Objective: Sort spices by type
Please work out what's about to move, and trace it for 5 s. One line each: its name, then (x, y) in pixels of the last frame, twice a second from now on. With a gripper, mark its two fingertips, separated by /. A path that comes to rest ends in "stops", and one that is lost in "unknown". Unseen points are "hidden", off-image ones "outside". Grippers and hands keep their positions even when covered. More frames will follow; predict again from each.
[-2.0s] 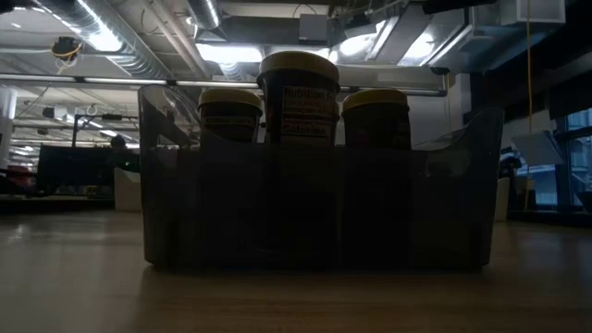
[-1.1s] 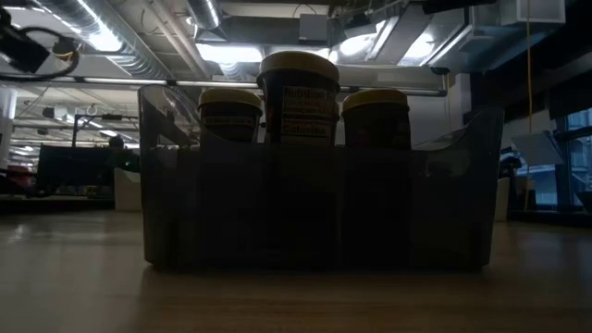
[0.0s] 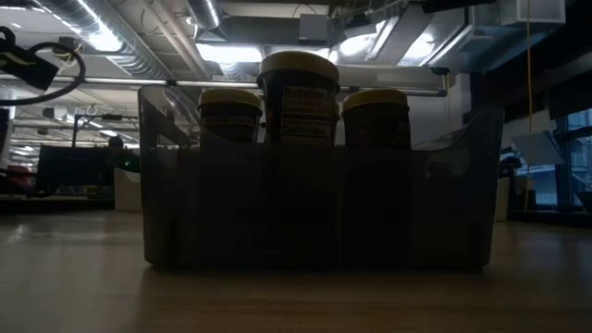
red rectangular spice tin: (0, 134) (34, 117) (110, 83) (152, 109) (168, 152) (174, 195) (176, 205) stops
robot's left gripper: outside outside (112, 82)/(112, 82) (157, 102)/(157, 102) (159, 119)/(159, 119) (158, 156)/(158, 156) (160, 175)/(160, 175) (159, 161)/(159, 165) (197, 83)/(199, 81) (190, 71)/(190, 70) (180, 92)/(180, 92)
robot's right gripper: outside/(424, 0) outside/(424, 0) outside outside outside/(425, 2) outside/(425, 1) outside/(425, 1) outside/(425, 1) outside outside/(405, 11) (391, 93)/(390, 94)

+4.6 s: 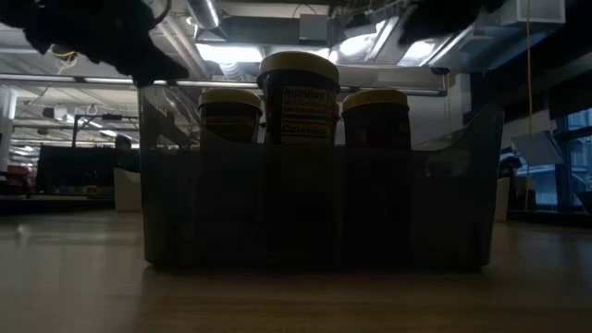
robot's left gripper: (187, 74)/(187, 74) (180, 97)/(180, 97) (175, 117)/(175, 117) (171, 115)/(171, 115) (169, 126)/(169, 126) (166, 110)/(166, 110) (162, 95)/(162, 95) stops
robot's right gripper: (401, 17)/(399, 35) (396, 99)/(395, 100) (440, 101)/(440, 102) (464, 92)/(464, 92) (458, 97)/(457, 98) stops

